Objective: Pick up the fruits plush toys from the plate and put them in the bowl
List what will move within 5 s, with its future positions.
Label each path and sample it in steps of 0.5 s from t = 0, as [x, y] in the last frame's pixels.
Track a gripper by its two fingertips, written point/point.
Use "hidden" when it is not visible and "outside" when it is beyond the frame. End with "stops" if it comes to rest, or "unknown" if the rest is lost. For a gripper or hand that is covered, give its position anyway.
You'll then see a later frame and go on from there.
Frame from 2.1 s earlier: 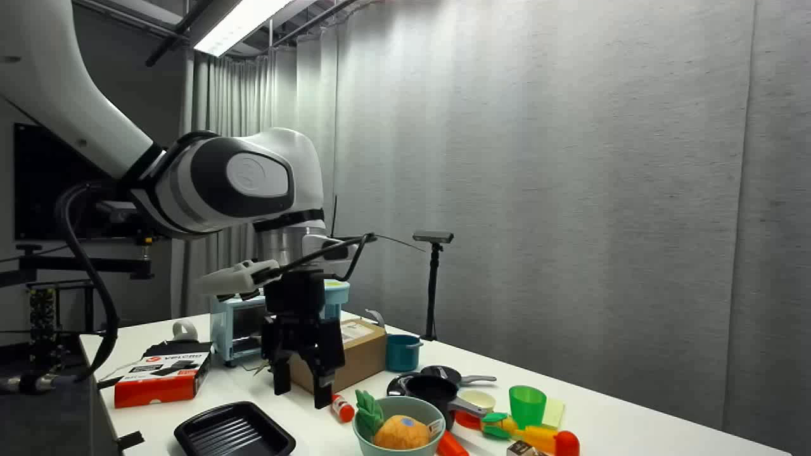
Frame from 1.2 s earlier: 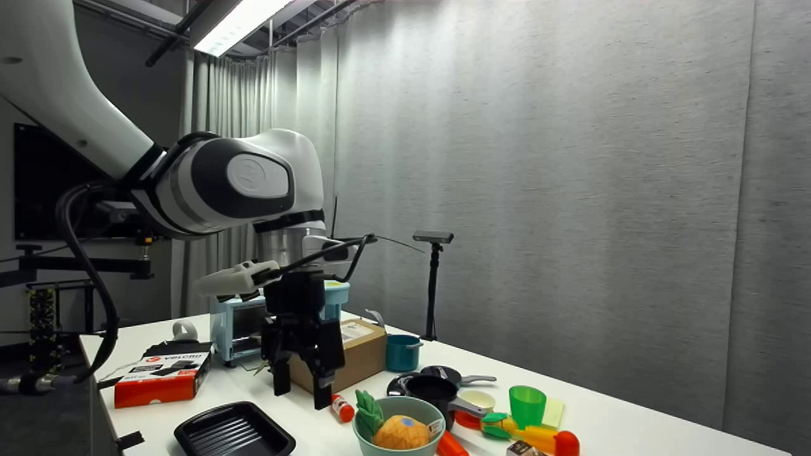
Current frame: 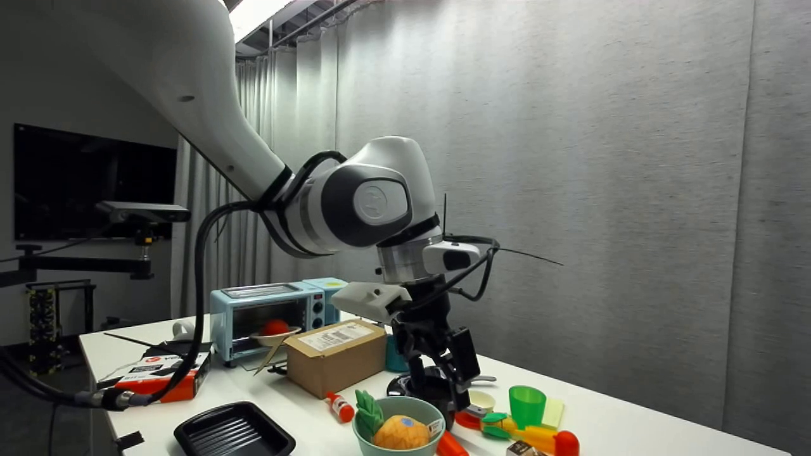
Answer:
purple plush fruit: hidden hidden hidden hidden hidden hidden hidden [471, 424] [413, 372] [388, 400] [392, 405]
gripper: [462, 407]/[421, 386] [462, 408]/[421, 388] [457, 452]/[422, 420] outside/[464, 429] outside outside outside [477, 421]/[472, 416] [411, 369]/[407, 365] [389, 405]/[385, 400] [403, 409]/[388, 392]

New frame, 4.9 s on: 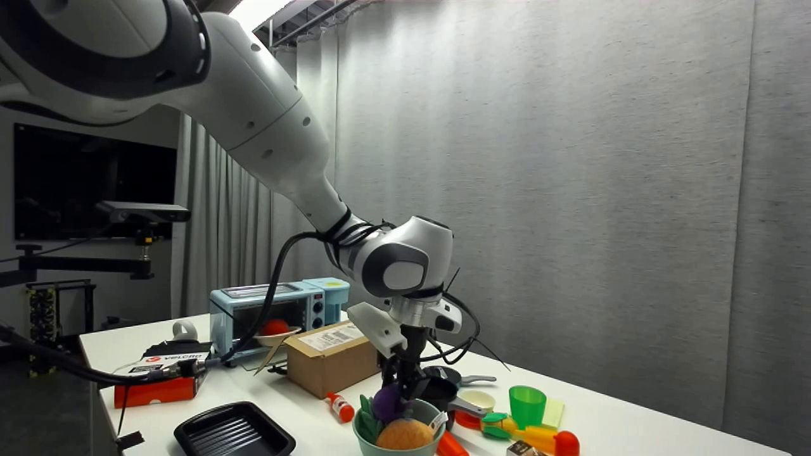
purple plush fruit: [392, 405] [393, 404] [394, 402] [394, 402] [394, 402] [394, 402] [394, 402] [393, 402] [375, 404] [371, 412] [379, 416]
plush watermelon slice: hidden hidden hidden hidden hidden hidden [542, 455] [470, 422] [396, 403] [396, 413] [405, 417]
gripper: [399, 411]/[387, 396] [464, 392]/[431, 370] [584, 432]/[538, 402] outside outside outside outside [470, 414]/[466, 411] [393, 399]/[389, 397] [409, 426]/[403, 422] [438, 415]/[408, 401]

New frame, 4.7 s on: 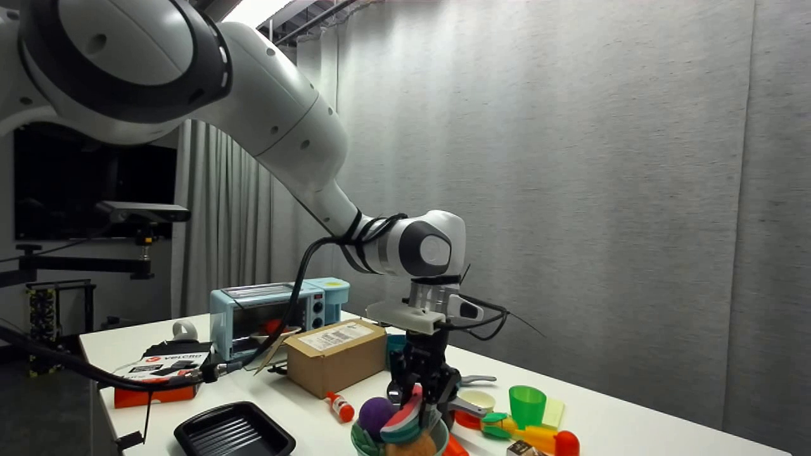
gripper: [424, 425]/[406, 416] [454, 408]/[413, 391] [521, 420]/[471, 402] outside outside outside outside outside outside outside outside

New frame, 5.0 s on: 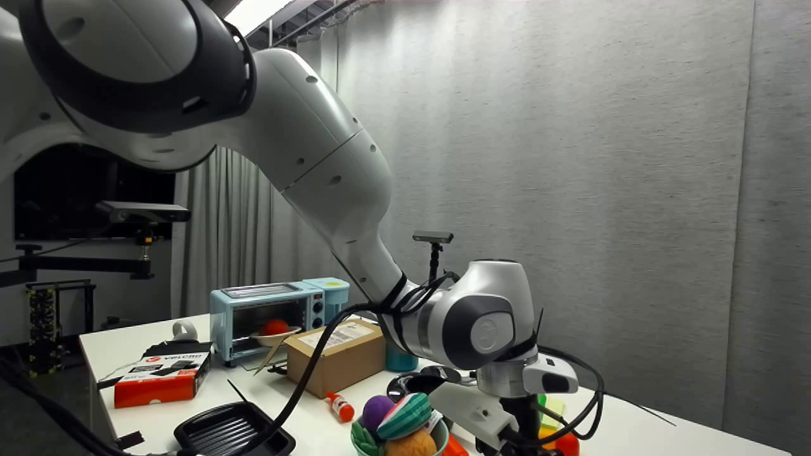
purple plush fruit: [381, 414] [381, 414] [381, 414] [381, 414] [381, 414] [381, 414] [380, 414] [371, 415] [361, 416] stops
plush watermelon slice: [405, 417] [405, 417] [405, 417] [405, 417] [405, 417] [405, 417] [403, 417] [395, 416] [387, 414] stops
plush orange: hidden hidden hidden hidden hidden [476, 426] [440, 423] [438, 420] [436, 417] [428, 419] [417, 422]
pale green bowl: [400, 445] [400, 445] [400, 445] [400, 445] [400, 445] [400, 445] [398, 445] [390, 445] [381, 445] stops
plush pineapple: [398, 443] [398, 443] [398, 443] [398, 443] [398, 443] [398, 443] [397, 443] [389, 443] [381, 442] stops
gripper: outside outside outside outside outside [485, 422]/[476, 417] [446, 441]/[439, 434] [441, 454]/[435, 446] [443, 435]/[437, 428] [439, 423]/[433, 416] [423, 425]/[417, 418]

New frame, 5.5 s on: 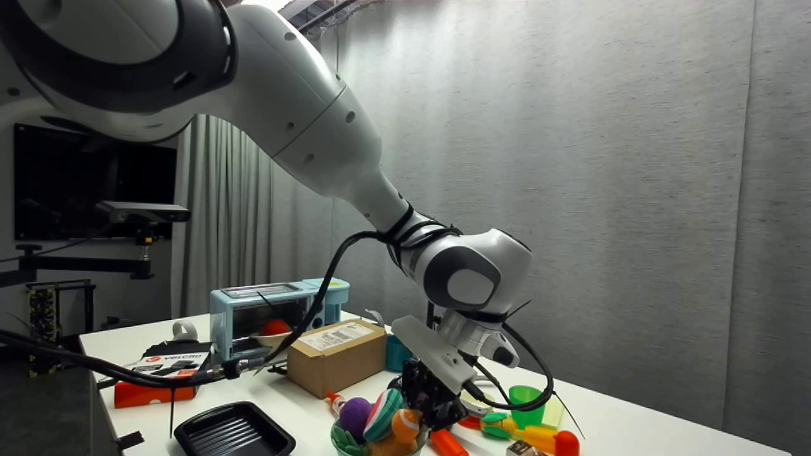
plush watermelon slice: [384, 414] [380, 398] [383, 402] [387, 404] [391, 406] stops
plush orange: [407, 426] [396, 440] [381, 448] stops
plush strawberry: hidden hidden hidden hidden hidden hidden hidden hidden hidden [462, 406] [434, 410]
gripper: [414, 440]/[406, 430] [421, 450]/[394, 418] [440, 439]/[403, 402] [493, 419]/[449, 392] [555, 442]/[505, 419] outside outside outside outside [466, 398]/[461, 394] [437, 414]/[432, 409]

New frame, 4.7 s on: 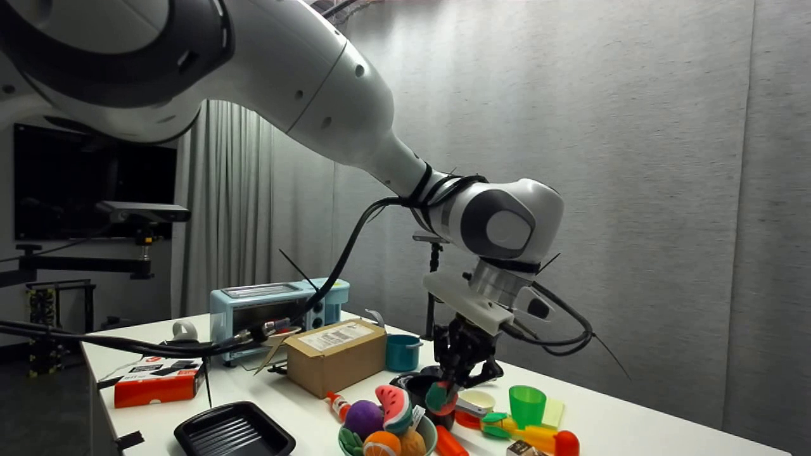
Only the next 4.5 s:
purple plush fruit: [365, 419] [365, 419] [365, 419] [377, 416] [380, 419] [374, 427] [368, 436] stops
plush watermelon slice: [394, 408] [394, 408] [394, 408] [404, 406] [403, 406] [391, 409] [379, 411] stops
plush orange: [381, 448] [381, 448] [381, 448] [409, 450] [422, 452] [419, 453] stops
plush strawberry: [441, 398] [428, 422] [426, 433] hidden hidden hidden [417, 424] [421, 427] [427, 431] [431, 433]
gripper: [447, 403]/[442, 398] [434, 425]/[429, 419] [433, 440]/[429, 434] [438, 451]/[433, 445] [437, 439]/[432, 434] [435, 420]/[429, 416] [424, 428]/[417, 423] [434, 433]/[401, 411] [442, 437]/[396, 406] [481, 408]/[434, 386]

